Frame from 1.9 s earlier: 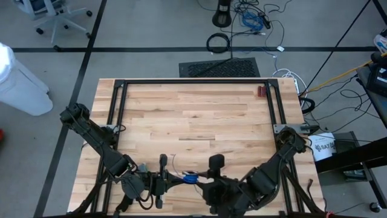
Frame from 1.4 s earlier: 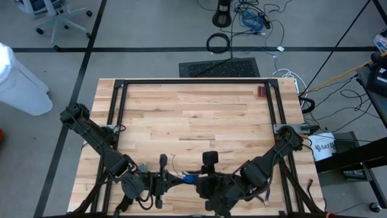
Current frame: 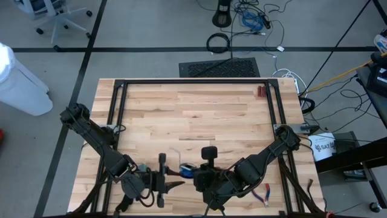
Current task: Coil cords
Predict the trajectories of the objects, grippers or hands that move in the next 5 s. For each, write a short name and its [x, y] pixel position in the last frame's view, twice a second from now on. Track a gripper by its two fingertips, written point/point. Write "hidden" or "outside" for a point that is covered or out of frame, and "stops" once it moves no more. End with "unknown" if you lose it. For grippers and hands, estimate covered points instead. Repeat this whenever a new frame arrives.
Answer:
blue wire spool: [188, 171] [192, 162] [192, 152] [191, 144] [192, 144] [192, 144] [193, 146] stops
robot's left gripper: [185, 176]/[185, 182] [181, 178]/[180, 194] [175, 188]/[173, 204] [170, 197]/[166, 214] [165, 202]/outside [167, 205]/outside [167, 206]/outside [166, 206]/outside [163, 208]/outside [166, 202]/outside [174, 188]/[173, 190]
robot's right gripper: [194, 169]/[194, 169] [198, 161]/[198, 161] [199, 150]/[199, 150] [194, 144]/[194, 144] [194, 143]/[194, 143] [194, 144]/[194, 144] [195, 147]/[195, 147] [195, 151]/[195, 150] [195, 155]/[196, 150] [206, 175]/[207, 169] [238, 192]/[238, 191]

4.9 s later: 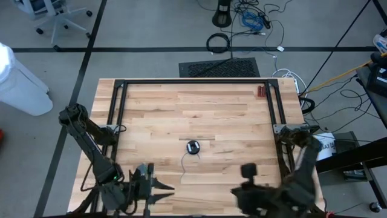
robot's left gripper: [174, 190]/[174, 195] [173, 169]/[173, 169] [192, 162]/[192, 163] [192, 146]/[192, 147] [186, 137]/[186, 137] [174, 134]/[174, 134] [163, 131]/[162, 132] [161, 134]/[161, 134] [157, 137]/[157, 137] [153, 136]/[152, 137] [151, 136]/[151, 137]
robot's right gripper: [231, 189]/[231, 188] [257, 182]/[257, 182] [252, 165]/[252, 165] [246, 156]/[246, 156] [242, 152]/[242, 152] [239, 149]/[239, 149] [236, 142]/[236, 142] [237, 141]/[237, 141] [237, 142]/[237, 142] [239, 144]/[239, 143] [240, 137]/[240, 137]

